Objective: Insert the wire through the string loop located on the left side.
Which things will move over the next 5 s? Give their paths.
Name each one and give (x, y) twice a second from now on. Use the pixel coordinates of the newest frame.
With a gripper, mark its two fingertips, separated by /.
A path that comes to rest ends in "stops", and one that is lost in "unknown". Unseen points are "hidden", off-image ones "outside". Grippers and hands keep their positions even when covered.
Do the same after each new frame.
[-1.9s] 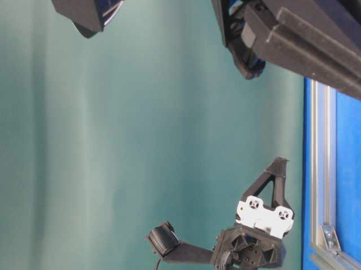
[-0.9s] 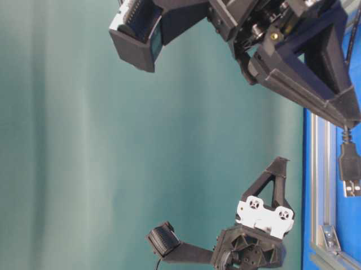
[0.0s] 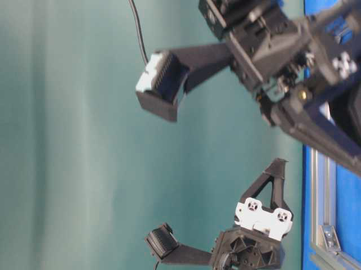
left gripper: (283, 160)/(280, 159) (281, 161)/(279, 160) (281, 161)/(279, 160) (282, 162)/(279, 161) (282, 162)/(279, 161) (282, 162)/(279, 161) (283, 163)/(280, 162) (284, 163)/(281, 162) (284, 164)/(281, 163) (291, 212)/(289, 211) outside

